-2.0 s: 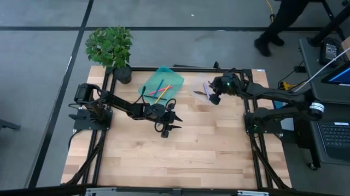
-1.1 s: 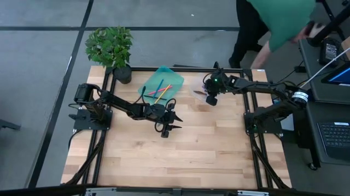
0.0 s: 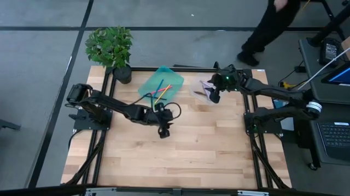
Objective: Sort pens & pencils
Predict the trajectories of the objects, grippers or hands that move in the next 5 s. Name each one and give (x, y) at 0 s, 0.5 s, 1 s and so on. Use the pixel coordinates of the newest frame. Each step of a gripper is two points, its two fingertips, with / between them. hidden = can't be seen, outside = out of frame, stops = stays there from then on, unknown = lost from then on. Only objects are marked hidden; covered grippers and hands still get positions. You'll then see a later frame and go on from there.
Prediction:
lavender blue pen: hidden (167, 117) (167, 117) (167, 117) hidden hidden (171, 122) (174, 121) (174, 117) (170, 117) (180, 115)
robot's left gripper: (173, 117)/(174, 123) (165, 118)/(167, 123) (163, 120)/(166, 124) (162, 120)/(165, 124) (162, 119)/(165, 123) (162, 121)/(162, 122) (166, 122)/(167, 123) (172, 122)/(173, 122) (171, 117)/(171, 118) (169, 118)/(169, 118) (179, 115)/(179, 116)
robot's right gripper: (205, 89)/(207, 82) (199, 102)/(197, 95) (201, 108)/(199, 101) (201, 109)/(200, 101) (201, 109)/(200, 101) (201, 109)/(200, 102) (203, 114)/(201, 108) (202, 119)/(200, 112) (202, 119)/(200, 112) (202, 119)/(200, 112) (200, 115)/(198, 108)

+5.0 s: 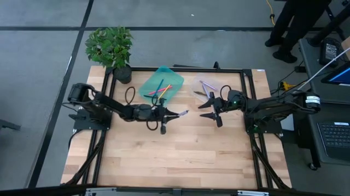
lavender blue pen: (180, 115) (187, 112) (189, 112) (192, 111) (194, 111) (201, 107) (208, 104) (213, 103) (215, 93) (217, 90) (214, 88)
robot's left gripper: (179, 115)/(179, 116) (187, 112)/(187, 113) (191, 111)/(191, 112) (191, 112)/(191, 113) (191, 111)/(191, 115) (188, 114)/(188, 118) (185, 118)/(185, 122) (168, 120)/(167, 125) (164, 120)/(163, 124) stops
robot's right gripper: (200, 115)/(198, 108) (196, 114)/(195, 107) (191, 116)/(189, 109) (190, 113)/(189, 111) (190, 113)/(190, 112) (191, 110)/(190, 108) (203, 106)/(203, 105) (208, 105)/(208, 104) (210, 93)/(211, 91) (212, 90)/(213, 89) (211, 89)/(211, 88)

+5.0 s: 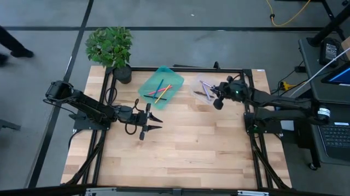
robot's left gripper: (163, 122)/(162, 127) (163, 122)/(162, 127) (163, 122)/(162, 127) (163, 122)/(162, 127) (163, 122)/(162, 127) (154, 122)/(153, 127) (141, 125)/(139, 129) (141, 128)/(139, 132) stops
robot's right gripper: (211, 89)/(211, 88) (207, 88)/(207, 86) (209, 90)/(209, 88) (207, 91)/(207, 89) (205, 92)/(207, 86) (206, 96)/(207, 89) (224, 115)/(221, 106) (225, 121)/(223, 112) (220, 121)/(219, 112) stops

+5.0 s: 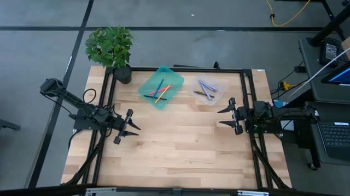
robot's left gripper: (141, 130)/(139, 135) (141, 113)/(141, 117) (140, 100)/(140, 104) stops
robot's right gripper: (219, 122)/(218, 113) (219, 121)/(218, 112) (218, 119)/(218, 110) (218, 119)/(218, 110) (220, 118)/(220, 109) (220, 113)/(220, 104) (222, 116)/(221, 107) stops

